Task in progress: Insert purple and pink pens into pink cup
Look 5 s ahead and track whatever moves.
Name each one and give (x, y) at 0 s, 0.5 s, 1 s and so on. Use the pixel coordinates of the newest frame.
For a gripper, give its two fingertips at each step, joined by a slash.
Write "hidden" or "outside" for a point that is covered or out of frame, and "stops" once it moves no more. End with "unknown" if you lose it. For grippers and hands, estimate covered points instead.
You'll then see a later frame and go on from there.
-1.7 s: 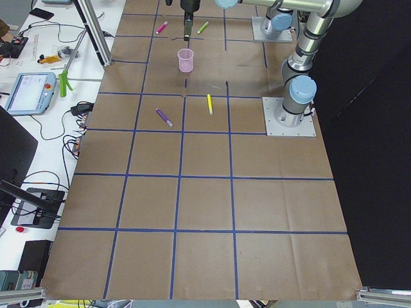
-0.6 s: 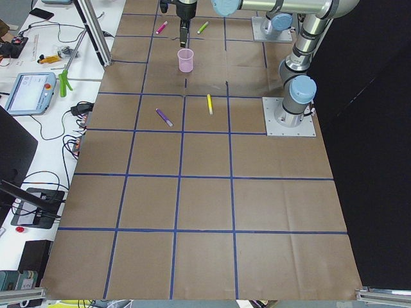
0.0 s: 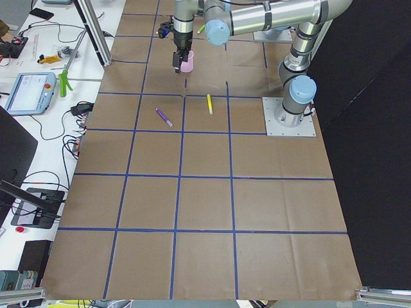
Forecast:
purple pen: (164, 117) (164, 117) (164, 117) (164, 117) (164, 117) (164, 117) (164, 117) (164, 115) (164, 96) (166, 79) (170, 64)
robot's left gripper: (178, 73)/(185, 63) (172, 92)/(181, 82) (161, 104)/(172, 95) (152, 113)/(165, 104) (157, 116)/(170, 106) (157, 117)/(170, 109) (159, 117)/(167, 111) (161, 113)/(163, 112) (158, 101)/(161, 100) (162, 67)/(165, 66) (169, 42)/(171, 41)
robot's right gripper: outside outside outside outside (166, 3)/outside (169, 16)/(157, 13) (169, 21)/(158, 19) (167, 29)/(156, 25) (164, 32)/(152, 29) stops

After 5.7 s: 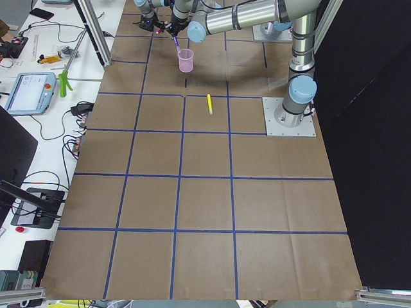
purple pen: (176, 42) (180, 47) (183, 51) (184, 54) stops
pink pen: (161, 28) (160, 27) (158, 26) hidden hidden hidden hidden hidden hidden (202, 6) (194, 20)
robot's left gripper: (173, 36)/(176, 35) (177, 39)/(179, 38) (180, 43)/(183, 43) (181, 47)/(183, 47) (177, 48)/(186, 45) (178, 51)/(190, 43) (184, 51)/(195, 40) (186, 47)/(198, 36) (188, 46)/(196, 35) (189, 45)/(192, 33) (186, 46)/(188, 33)
robot's right gripper: (164, 33)/(154, 29) (161, 31)/(157, 29) (159, 30)/(158, 29) (158, 25)/(156, 24) (156, 11)/(154, 10) outside outside outside outside (204, 6)/(201, 5) (193, 18)/(190, 18)

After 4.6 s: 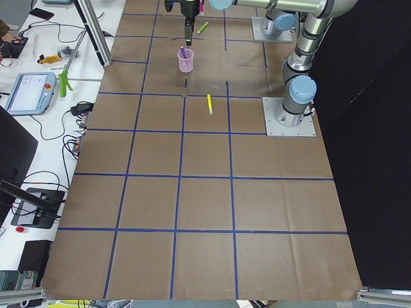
pink pen: (202, 6) (193, 22) (184, 28) (184, 39) (187, 53) (185, 56) stops
robot's right gripper: (202, 7)/(199, 6) (191, 20)/(189, 19) (187, 32)/(184, 32) (186, 45)/(184, 45) (189, 49)/(185, 48) (190, 41)/(176, 37) (188, 28)/(177, 24) (196, 8)/(190, 2) outside outside outside

